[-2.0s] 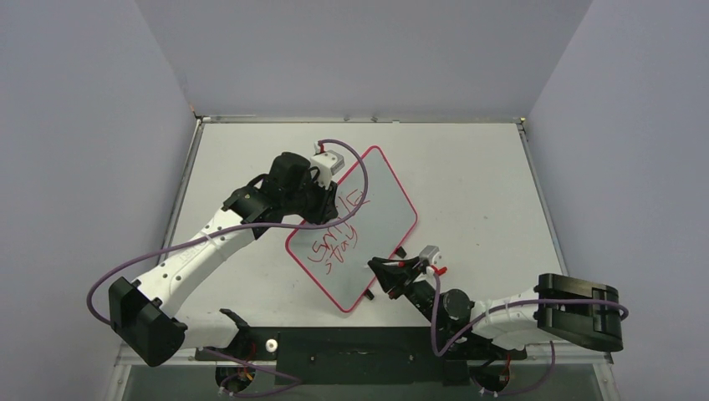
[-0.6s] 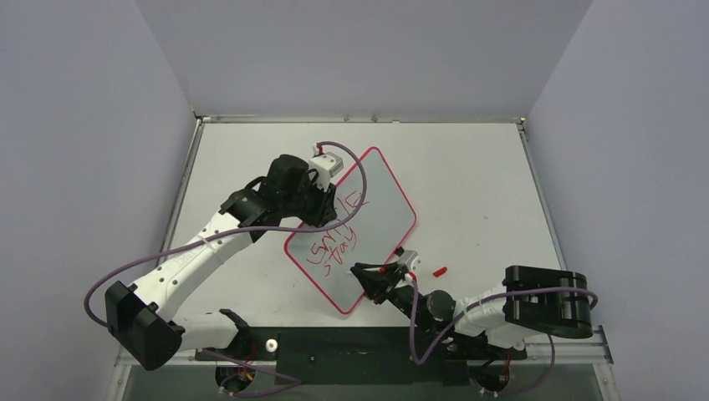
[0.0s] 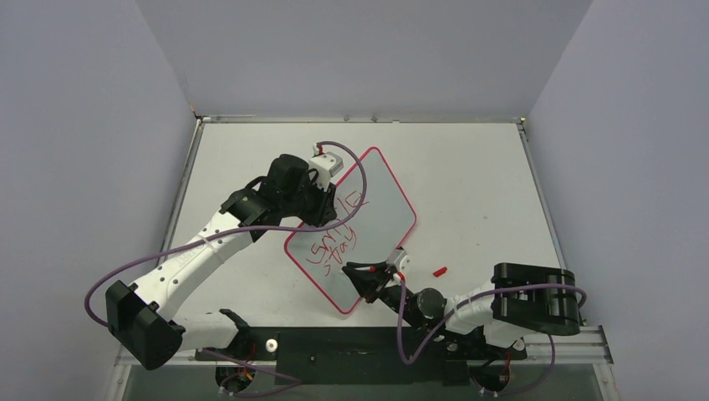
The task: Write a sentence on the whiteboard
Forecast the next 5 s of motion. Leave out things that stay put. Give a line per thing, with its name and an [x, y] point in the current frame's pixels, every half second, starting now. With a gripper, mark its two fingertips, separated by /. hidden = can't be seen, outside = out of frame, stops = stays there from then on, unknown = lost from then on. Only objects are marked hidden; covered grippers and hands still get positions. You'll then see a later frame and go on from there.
red marker pen: [357, 269] [352, 267] [352, 269] [353, 276] [349, 281] [347, 279] [347, 276] [349, 271] [353, 272] [360, 268] [366, 259]
robot's right gripper: [343, 266]/[345, 263] [337, 263]/[339, 260] [338, 263]/[341, 261] [341, 274]/[343, 271] [341, 279]/[344, 276] [337, 276]/[340, 274] [337, 271]/[340, 268] [341, 264]/[344, 261] [345, 266]/[348, 264] [353, 265]/[356, 262] [355, 251]/[358, 249]

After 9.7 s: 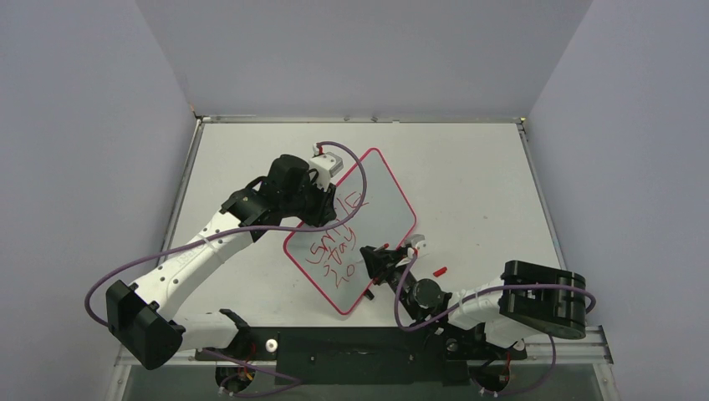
red marker pen: [372, 254] [371, 255] [371, 254] [372, 253] [372, 253] [372, 255] [379, 254] [387, 243] [385, 237] stops
robot's left gripper: [327, 210]/[334, 214] [327, 210]/[334, 214] [327, 210]/[334, 214] [327, 210]/[334, 214] [327, 210]/[334, 214] [327, 210]/[334, 214] [327, 210]/[334, 214] [327, 210]/[334, 214] [319, 209]/[331, 216] [312, 212]/[329, 220] [305, 213]/[326, 224]
robot's right gripper: [362, 247]/[365, 246] [362, 247]/[365, 246] [361, 246]/[365, 245] [361, 245]/[364, 244] [362, 245]/[364, 244] [362, 253]/[365, 253] [367, 253]/[370, 253] [375, 230]/[378, 229] stops

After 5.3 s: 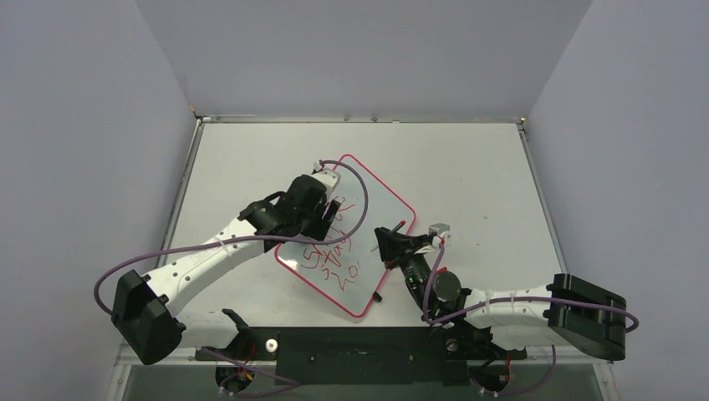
red marker pen: [388, 237] [388, 237] [390, 222] [387, 210] [379, 211] [373, 216] [366, 230] [362, 236] [362, 239] [366, 241] [372, 246]
robot's left gripper: [301, 214]/[323, 226] [294, 211]/[316, 224] [300, 187]/[323, 205] [349, 198]/[361, 223] [373, 221]/[375, 225] [365, 226]/[366, 230] [355, 240]/[355, 244] [352, 246]/[352, 250] [349, 251]/[349, 255] [347, 239]/[349, 254] [314, 205]/[325, 219]
robot's right gripper: [377, 227]/[380, 227] [377, 227]/[381, 227] [378, 209]/[381, 208] [374, 199]/[376, 198] [361, 202]/[363, 201] [357, 219]/[363, 212] [346, 231]/[348, 225] [342, 237]/[343, 233] [340, 246]/[340, 239] [341, 235]/[342, 232] [374, 241]/[376, 240]

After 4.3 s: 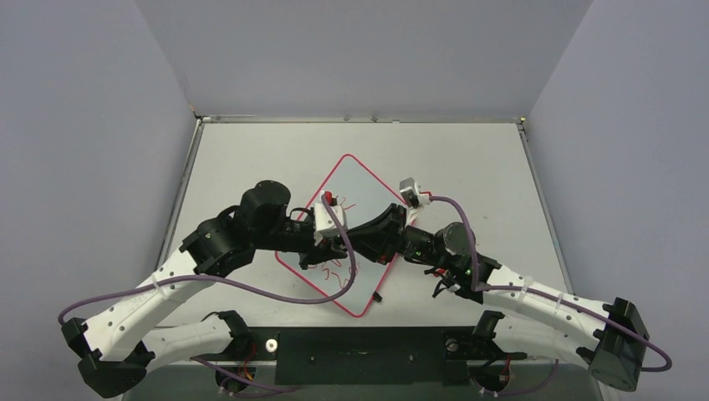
red marker pen: [363, 239] [370, 244] [377, 249] [383, 254] [381, 255] [378, 256] [379, 255] [382, 253] [379, 256] [384, 253] [386, 251]
robot's left gripper: [348, 249]/[348, 254] [331, 218]/[338, 235] [294, 215]/[308, 221] [291, 219]/[304, 223] [298, 226]/[306, 228] stops
robot's right gripper: [339, 238]/[340, 235] [365, 234]/[367, 232] [376, 244]/[379, 243] [373, 246]/[375, 244] [369, 250]/[371, 249] [364, 249]/[367, 248] [369, 244]/[372, 243] [371, 245]/[374, 244] [367, 248]/[369, 247] [373, 245]/[376, 244] [377, 242]/[379, 241]

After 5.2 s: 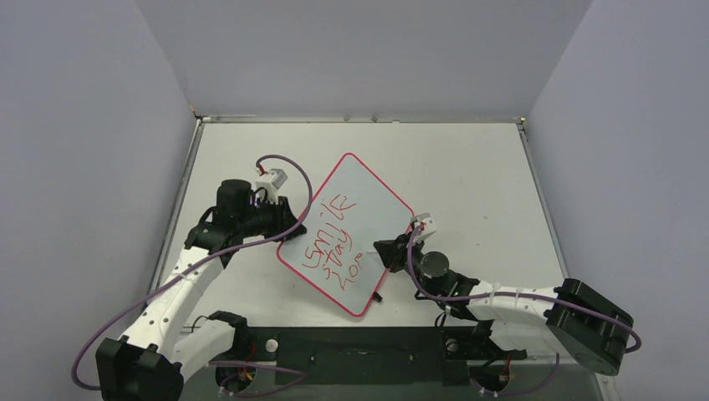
red marker pen: [387, 250] [385, 247] [383, 245] [383, 244] [387, 248] [391, 251] [396, 242] [402, 236] [409, 236] [406, 235] [396, 230]
robot's right gripper: [375, 242]/[378, 241] [376, 236]/[379, 235] [371, 235]/[374, 234] [371, 238]/[374, 237] [372, 241]/[375, 240] [380, 244]/[382, 243] [387, 235]/[390, 234] [391, 227]/[394, 226] [399, 226]/[402, 225] [395, 228]/[398, 228] [384, 219]/[387, 218]

